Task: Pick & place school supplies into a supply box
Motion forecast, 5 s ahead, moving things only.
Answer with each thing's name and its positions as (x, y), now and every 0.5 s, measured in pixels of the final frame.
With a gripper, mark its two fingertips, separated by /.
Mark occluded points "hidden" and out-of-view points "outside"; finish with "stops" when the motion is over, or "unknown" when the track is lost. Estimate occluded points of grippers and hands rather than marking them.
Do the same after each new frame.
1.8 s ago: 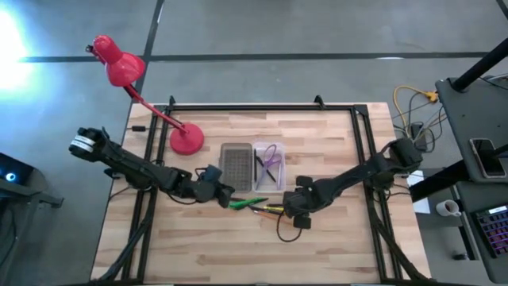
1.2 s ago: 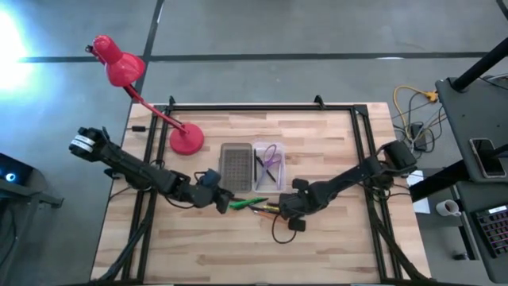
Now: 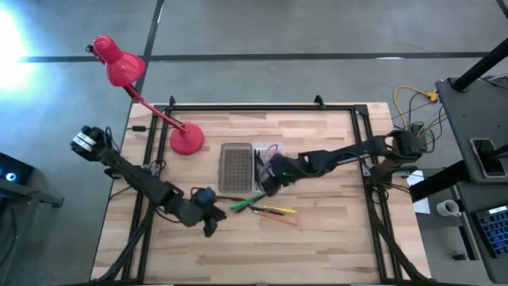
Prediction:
dark brown pen: (230, 198) (230, 198) (230, 198) (230, 198) (230, 198) (230, 198) (232, 200) (247, 202) (273, 202) stops
green marker: (248, 202) (248, 202) (248, 202) (248, 202) (248, 202) (250, 202) (251, 208) (251, 212) stops
robot's left gripper: (226, 214)/(227, 217) (220, 213)/(221, 216) (219, 212)/(220, 215) (224, 205)/(224, 209) (227, 197)/(227, 205) (230, 193)/(231, 201) (230, 207)/(229, 207) (252, 183)/(252, 183) (265, 163)/(265, 163) (253, 198)/(255, 203) (245, 209)/(248, 216)
robot's right gripper: (265, 185)/(269, 182) (270, 210)/(272, 206) (261, 187)/(263, 185) (261, 182)/(262, 177) (285, 182)/(288, 173) (288, 180)/(292, 172) (288, 173)/(292, 166) (306, 140)/(313, 138) (310, 162)/(315, 159) (291, 204)/(293, 195) (278, 206)/(280, 199)

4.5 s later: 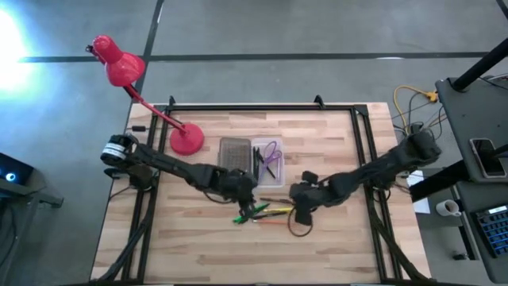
dark brown pen: (277, 202) (277, 202) (279, 201) (269, 172) (268, 168) stops
green marker: (251, 212) (251, 212) (252, 212) (252, 212) (252, 212) (253, 214) (252, 216) (251, 215) (254, 210) (264, 210) (276, 211)
robot's left gripper: (253, 197)/(255, 201) (246, 209)/(248, 215) (242, 210)/(245, 217) (234, 211)/(237, 218) (240, 215)/(242, 221) (243, 215)/(245, 221) (247, 210)/(250, 215) (249, 213)/(251, 219) (252, 211)/(253, 212) (264, 168)/(264, 168) (266, 196)/(267, 199)
robot's right gripper: (292, 204)/(294, 195) (279, 206)/(281, 199) (281, 205)/(281, 205) (271, 167)/(272, 167) (274, 169)/(281, 163) (281, 171)/(288, 166) (282, 171)/(289, 166) (283, 170)/(290, 165) (288, 171)/(295, 165) (296, 159)/(304, 155) (304, 182)/(311, 175)

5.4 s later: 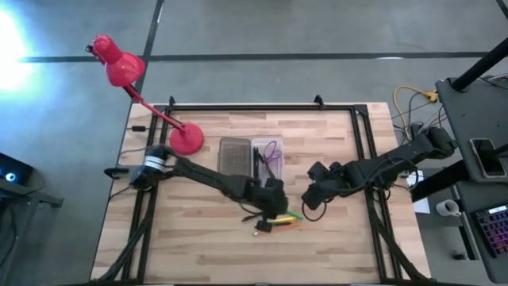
green marker: (285, 212) (285, 212) (284, 212) (284, 209) (280, 192) (266, 166) (265, 171) stops
robot's left gripper: (283, 209)/(282, 213) (288, 213)/(287, 217) (290, 204)/(287, 213) (278, 209)/(277, 209) (287, 192)/(287, 193) (263, 166)/(263, 166) (265, 161)/(272, 164) (252, 200)/(255, 209) (249, 208)/(251, 217) (247, 213)/(250, 222) (247, 213)/(250, 222)
robot's right gripper: (308, 189)/(315, 182) (312, 196)/(318, 189) (319, 199)/(326, 192) (324, 194)/(331, 188) (323, 188)/(331, 182) (324, 179)/(331, 175) (321, 186)/(327, 180) (293, 208)/(295, 200) (293, 222)/(294, 214) (290, 222)/(290, 217) (286, 224)/(287, 219)

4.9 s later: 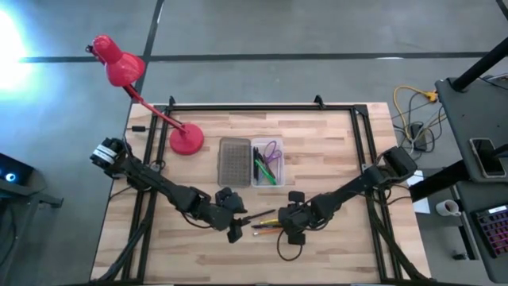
slim dark pen: (258, 215) (258, 213) (258, 213) (258, 213) (258, 213) (258, 212) (258, 179) (264, 164) (268, 168) stops
yellow mechanical pencil: (278, 221) (279, 214) (269, 166) (262, 169) (259, 169) stops
robot's left gripper: (247, 213)/(250, 222) (247, 213)/(250, 222) (246, 211)/(250, 220) (245, 214)/(248, 223) (252, 207)/(254, 216) (251, 211)/(253, 219) (259, 206)/(259, 206) (261, 153)/(262, 154) (258, 172)/(260, 177) (243, 198)/(246, 204) (242, 203)/(244, 208)
robot's right gripper: (286, 224)/(286, 218) (287, 219)/(288, 218) (268, 172)/(271, 172) (271, 183)/(279, 177) (296, 194)/(304, 185) (297, 192)/(305, 183) (302, 187)/(310, 180) (307, 174)/(316, 168) (296, 213)/(298, 201) (296, 236)/(295, 225) (291, 228)/(292, 225)

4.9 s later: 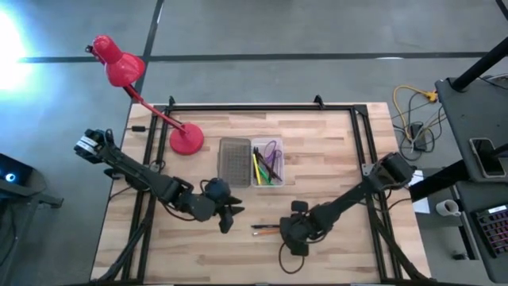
black pen: (270, 226) (276, 199) (276, 199) (276, 199) (276, 199) (276, 199) (272, 201) (280, 182) (263, 162) (256, 154) (256, 154)
orange pencil: (277, 231) (290, 209) (264, 164) (262, 164) (259, 164) (257, 164) (257, 164) hidden (252, 160) stops
robot's left gripper: (242, 202)/(244, 208) (242, 202)/(244, 207) (242, 200)/(245, 205) (259, 205)/(260, 211) (279, 206)/(276, 212) (286, 199)/(284, 203) (274, 206)/(274, 206) (283, 186)/(282, 186) (260, 155)/(257, 159) (241, 139)/(245, 144) (209, 147)/(213, 148)
robot's right gripper: (290, 231)/(291, 225) (291, 211)/(291, 211) (271, 178)/(273, 178) (303, 189)/(306, 181) (312, 200)/(317, 192) (321, 199)/(326, 192) (329, 186)/(335, 180) (330, 176)/(336, 171) (327, 183)/(333, 178) (296, 171)/(302, 167) (271, 154)/(274, 153)

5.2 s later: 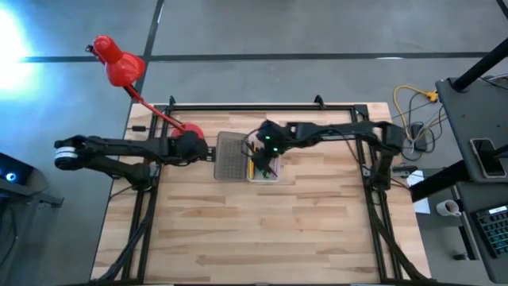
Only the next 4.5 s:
plastic supply box with grey lid: (247, 157) (247, 157) (247, 157) (254, 155) (262, 153) (272, 154) (280, 161) (276, 164) (271, 167) (269, 166)
black pen: (263, 161) (263, 161) (263, 161) (266, 160) (270, 159) (273, 158) hidden hidden hidden hidden
dark brown pen: (265, 163) (265, 163) (265, 163) (269, 162) (273, 160) (275, 160) hidden hidden hidden hidden
green marker: (260, 165) (260, 165) (259, 165) (262, 163) (267, 161) (270, 160) hidden hidden hidden hidden
slim dark pen: (266, 164) (266, 164) (267, 164) (271, 163) (275, 161) (277, 160) hidden hidden hidden hidden
yellow mechanical pencil: (252, 163) (252, 163) (252, 163) (256, 162) (262, 161) (266, 160) hidden hidden hidden hidden
black pen: (256, 154) (258, 155) (267, 160) (272, 160) (275, 158) (277, 157) hidden hidden hidden hidden
orange pencil: (252, 160) (252, 160) (254, 160) (259, 159) (264, 157) (268, 156) hidden hidden hidden hidden
robot's left gripper: (202, 150)/(206, 151) (200, 161)/(204, 160) (207, 159)/(210, 159) (218, 158)/(221, 157) (237, 146)/(240, 147) (265, 151)/(268, 153) (271, 160)/(274, 162) (270, 165)/(273, 167) (261, 170)/(264, 172) (257, 151)/(260, 154)
robot's right gripper: (259, 156)/(260, 155) (246, 149)/(246, 149) (257, 149)/(257, 149) (285, 143)/(285, 143) (295, 158)/(295, 158) (288, 161)/(288, 161) (314, 159)/(314, 159) (293, 171)/(293, 171) (296, 169)/(296, 169) (293, 156)/(294, 155)

